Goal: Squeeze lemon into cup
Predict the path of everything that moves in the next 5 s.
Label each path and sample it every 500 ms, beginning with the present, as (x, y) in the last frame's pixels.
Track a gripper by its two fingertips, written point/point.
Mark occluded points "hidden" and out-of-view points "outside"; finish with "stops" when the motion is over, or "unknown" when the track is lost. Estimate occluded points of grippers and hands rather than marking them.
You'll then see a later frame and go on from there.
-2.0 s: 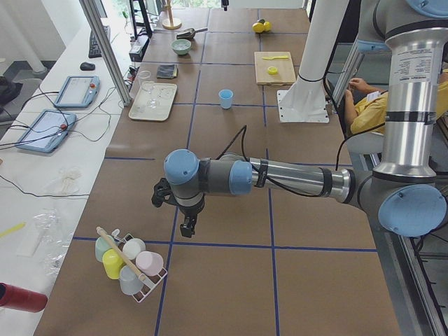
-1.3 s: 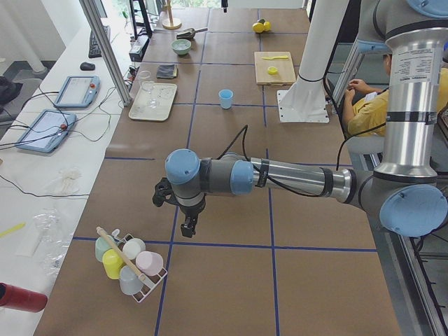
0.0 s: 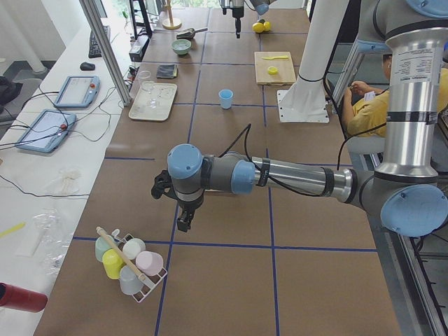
yellow lemon slice: (272, 69) (272, 69) (272, 69) (272, 69) (272, 69) (272, 69) (272, 69) (272, 69) (271, 68) (267, 65) (260, 65)
robot's right gripper: (238, 39)/(237, 36) (256, 56)/(256, 52) (267, 65)/(267, 59) (272, 70)/(271, 63) (272, 75)/(272, 67) (272, 75)/(271, 68) (271, 75)/(271, 69) (271, 74)/(271, 69) (271, 70)/(271, 66) (268, 67)/(268, 63) (262, 65)/(262, 61)

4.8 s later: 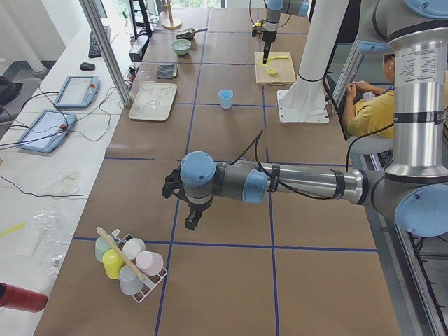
yellow lemon slice: (265, 64) (253, 68) (241, 73) (231, 79) (226, 87) hidden hidden hidden hidden hidden hidden
robot's left gripper: (195, 224)/(206, 201) (197, 226)/(208, 203) (198, 227)/(209, 204) (199, 227)/(209, 204) (199, 227)/(209, 204) (199, 227)/(209, 204) (195, 217)/(206, 194) (197, 194)/(204, 173) (202, 185)/(205, 167) (202, 192)/(205, 176) (203, 197)/(206, 182)
robot's right gripper: (264, 65)/(264, 61) (255, 67)/(256, 64) (239, 70)/(241, 67) (228, 81)/(230, 78) (222, 90)/(225, 87) (223, 92)/(226, 88) (223, 90)/(228, 85) (220, 70)/(223, 65) (216, 53)/(217, 47) (217, 47)/(217, 42) (218, 46)/(219, 40)

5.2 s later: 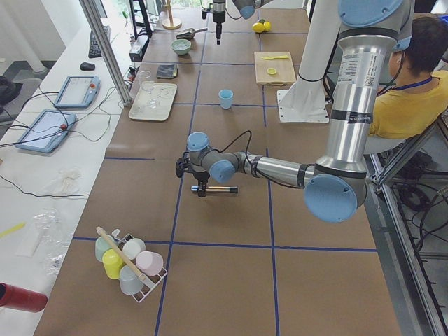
metal muddler with black tip: (214, 189) (214, 190) (213, 174) (213, 149) (214, 117) (214, 85) (215, 66) (216, 72) (218, 78) (219, 81) (219, 73)
robot's left gripper: (203, 196)/(206, 183) (204, 194)/(205, 188) (203, 185)/(204, 181) (201, 137)/(203, 133) (205, 83)/(208, 79) (205, 60)/(209, 57) (210, 66)/(212, 62) (211, 70)/(213, 67) (211, 74)/(213, 71) (212, 80)/(214, 76) (213, 80)/(215, 77)
robot's right gripper: (219, 46)/(219, 40) (219, 45)/(219, 40) (219, 45)/(219, 39) (222, 42)/(222, 36) (224, 35)/(224, 30) (224, 28)/(224, 23) stops

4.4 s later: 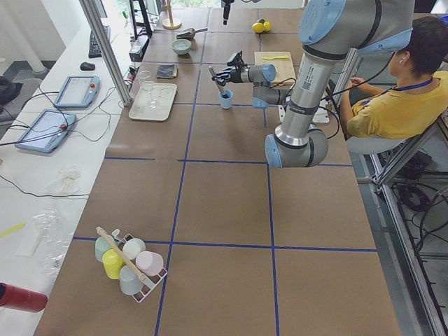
metal muddler with black tip: (218, 83) (219, 75) (219, 67) (219, 66) (211, 93) (204, 121) (203, 149) (210, 174) (213, 185) (214, 191) (214, 192)
robot's left gripper: (212, 79)/(214, 76) (213, 80)/(215, 77) (215, 71)/(217, 68) (212, 56)/(215, 54) (198, 81)/(202, 79) (188, 119)/(192, 116) (193, 156)/(195, 153) (201, 185)/(202, 181) (202, 194)/(203, 190) stops

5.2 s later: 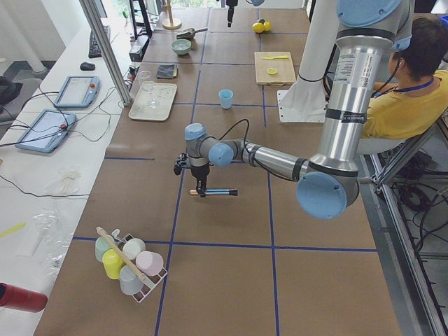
robot's left gripper: (203, 197)/(204, 193) (203, 199)/(204, 194) (203, 199)/(204, 194) (203, 198)/(204, 192) (189, 185)/(193, 172) (172, 201)/(180, 181) (172, 211)/(181, 188) (184, 226)/(191, 203) (192, 229)/(199, 205) (188, 220)/(195, 197) (193, 228)/(199, 204)
robot's right gripper: (229, 28)/(230, 24) (229, 28)/(230, 24) (229, 28)/(231, 24) (230, 28)/(231, 24) (229, 26)/(230, 22) (227, 20)/(228, 16) (229, 17)/(229, 13) (226, 9)/(227, 5) stops

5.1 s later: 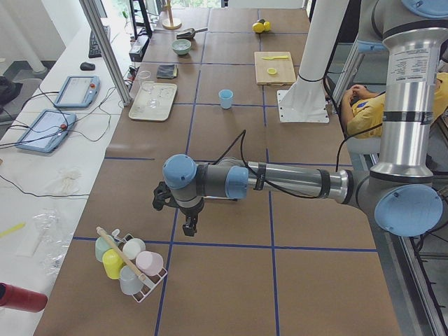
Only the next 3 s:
robot's left gripper: (193, 230)/(199, 206) (195, 235)/(200, 210) (195, 239)/(201, 215) (195, 242)/(201, 218) (197, 246)/(203, 221) (199, 247)/(205, 222) (201, 247)/(206, 222)

